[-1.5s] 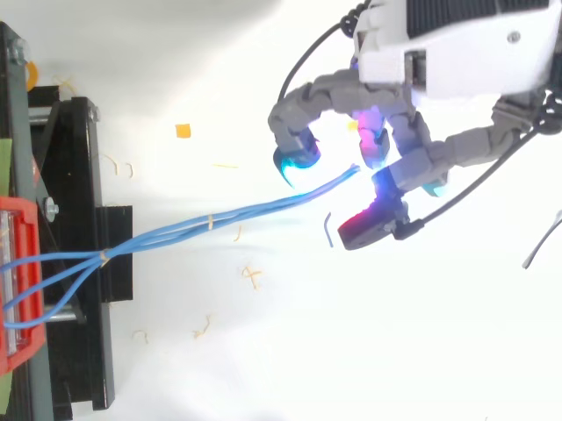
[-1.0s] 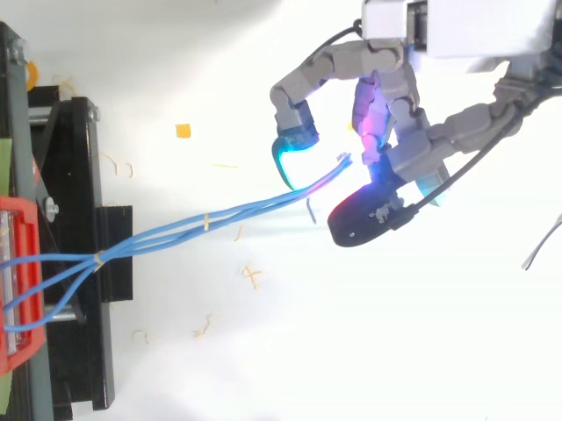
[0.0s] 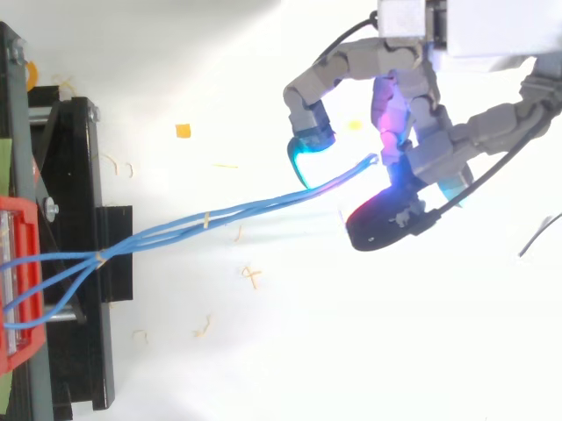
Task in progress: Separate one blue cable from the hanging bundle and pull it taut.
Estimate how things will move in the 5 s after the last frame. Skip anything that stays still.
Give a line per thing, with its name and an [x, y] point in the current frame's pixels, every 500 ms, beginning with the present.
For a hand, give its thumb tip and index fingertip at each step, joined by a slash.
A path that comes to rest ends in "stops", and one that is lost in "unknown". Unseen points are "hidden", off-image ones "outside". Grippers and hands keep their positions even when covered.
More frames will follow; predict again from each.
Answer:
blue cable: [202, 217] [196, 220] [190, 224] [180, 233] [175, 243] [182, 233] [181, 226] [182, 226] [182, 229] stops
blue cable: [198, 228] [191, 235] [184, 243] [174, 253] [170, 257] [177, 243] [176, 239] [177, 239] [177, 243] stops
blue cable: [192, 233] [185, 241] [178, 250] [169, 261] [164, 268] [172, 251] [170, 249] [172, 249] [172, 253] stops
yellow rubber band: [206, 220] [201, 224] [196, 228] [200, 233] [208, 242] [210, 229] [203, 224] [200, 225] [200, 230] [199, 234] [202, 235]
yellow rubber band: [100, 258] [94, 263] [89, 267] [89, 270] [94, 273] [103, 265] [97, 264] [97, 264] [94, 266] stops
robot hand: [350, 231]/[315, 189] [332, 244]/[298, 200] [314, 258]/[281, 210] [289, 280]/[257, 228] [280, 293]/[250, 245] [288, 270]/[260, 225] [284, 263]/[258, 220] [288, 266]/[263, 224] [289, 278]/[264, 232] [279, 279]/[265, 241] [270, 264]/[268, 239]

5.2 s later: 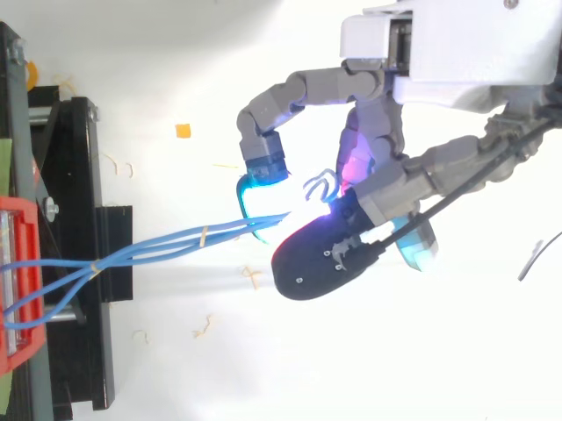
yellow rubber band: [204, 236] [204, 234] [206, 234] [211, 241] stops
robot hand: [275, 268]/[269, 238] [269, 259]/[269, 237] [266, 253]/[270, 236] [274, 262]/[270, 236] [286, 271]/[270, 235] [282, 270]/[270, 235] [279, 268]/[270, 236] [275, 264]/[271, 236] [271, 256]/[271, 236] [274, 260]/[271, 236] [273, 264]/[271, 236]

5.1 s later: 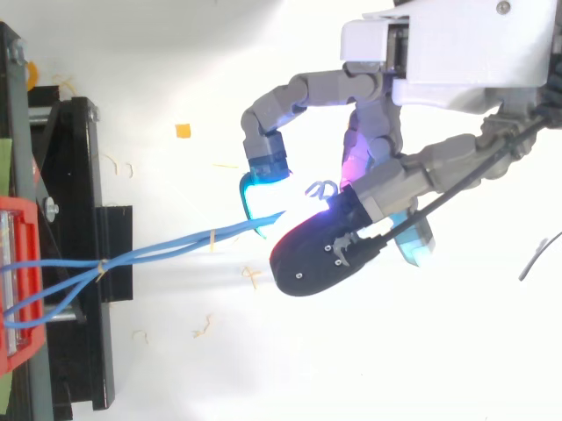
blue cable: [187, 237] [186, 234] [183, 230] [179, 220] stops
blue cable: [183, 242] [182, 241] [179, 241] [175, 234] [174, 232] [175, 234] [176, 234] [178, 235] [178, 235] [179, 236] [180, 239]
blue cable: [177, 252] [177, 250] [174, 251] [169, 246] [169, 244] [170, 246] [170, 246] [172, 245] stops
yellow rubber band: [212, 240] [211, 236] [207, 229] [200, 218] stops
robot hand: [273, 265]/[270, 236] [277, 261]/[270, 234] [275, 257]/[270, 233] [267, 246]/[271, 233] [264, 242]/[271, 233] [266, 250]/[271, 232] [267, 245]/[270, 229] [282, 257]/[269, 228] [264, 238]/[269, 228] [268, 244]/[270, 228] [267, 242]/[271, 228]

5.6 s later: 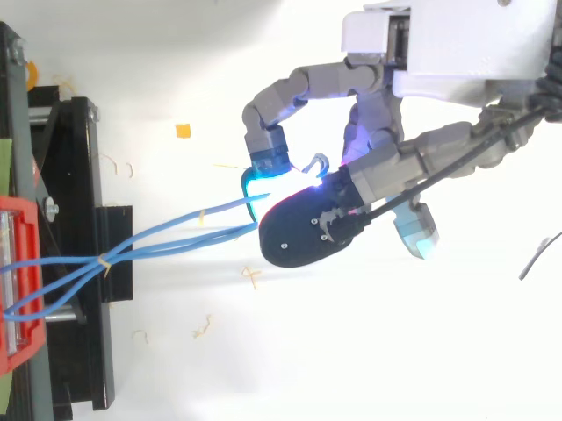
blue cable: [183, 219] [186, 221] [186, 222] [185, 220] [183, 217] [181, 213] [180, 211] [181, 213] [182, 214] [182, 211] [182, 208]
blue cable: [182, 243] [184, 246] [188, 243] [163, 245] [138, 248] [148, 246] [137, 245] [146, 245] [139, 244] [127, 243] [116, 241]
blue cable: [177, 250] [179, 249] [179, 251] [179, 248] [178, 246] [175, 242] [173, 241] [174, 242] [174, 241] [150, 242] [121, 244]
yellow rubber band: [202, 217] [205, 218] [206, 218] [202, 216] [198, 213] [195, 209] [194, 208] [195, 209] [196, 210] [190, 209] [182, 207]
yellow rubber band: [104, 264] [107, 265] [110, 263] [111, 262] [111, 261] [109, 259] [109, 258] [110, 259] [111, 259] [110, 255] [110, 250]
robot hand: [263, 236]/[272, 228] [273, 253]/[273, 228] [280, 270]/[275, 230] [279, 265]/[274, 228] [279, 259]/[272, 226] [265, 249]/[268, 224] [265, 246]/[267, 222] [290, 265]/[267, 222] [263, 241]/[268, 221] [268, 250]/[269, 220] [285, 270]/[269, 219]

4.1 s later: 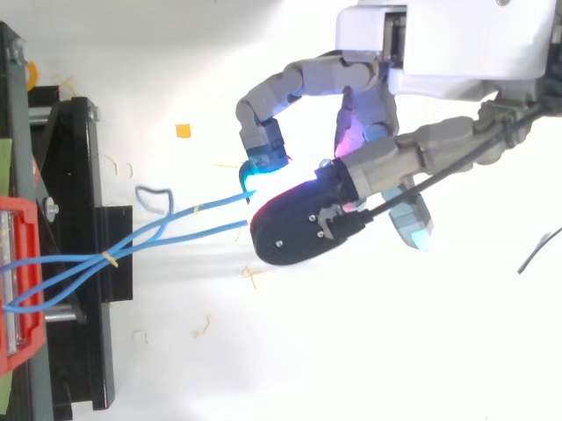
blue cable: [182, 214] [182, 210] [182, 207] [183, 208] [184, 206] [184, 205] [192, 213] [202, 218] [207, 222] [189, 225] [208, 241]
blue cable: [136, 244] [125, 243] [114, 241] [116, 240] [125, 236] [124, 236] [123, 237] [126, 242] [127, 246] [116, 241] [129, 252]
blue cable: [174, 240] [144, 243] [115, 245] [128, 237] [132, 236] [133, 236] [133, 236] [135, 241] [135, 247] [125, 245] [135, 251]
yellow rubber band: [196, 210] [188, 208] [181, 207] [186, 209] [183, 208] [181, 206] [193, 219] [208, 225] [217, 227] [192, 232] [214, 250]
robot hand: [255, 233]/[268, 221] [272, 254]/[269, 220] [289, 275]/[270, 218] [269, 243]/[271, 218] [269, 247]/[271, 218] [253, 218]/[270, 215] [261, 231]/[273, 218] [268, 231]/[278, 216] [271, 231]/[278, 217] [255, 246]/[258, 234] [279, 260]/[282, 251]

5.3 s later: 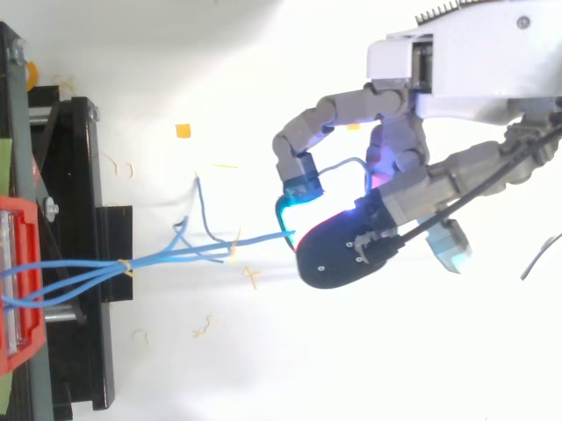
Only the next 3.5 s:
blue cable: [224, 245] [255, 265] [247, 279] [234, 268] stops
blue cable: [140, 260] [95, 218] [101, 213] stops
blue cable: [146, 261] [109, 296] [121, 313] [115, 318] stops
yellow rubber band: [234, 251] [291, 265] [267, 285] [241, 276] [244, 276] stops
yellow rubber band: [127, 268] hidden [183, 68] stops
robot hand: [300, 259]/[302, 253] [355, 275]/[355, 267] [347, 289]/[336, 282] [331, 276]/[322, 276] stops

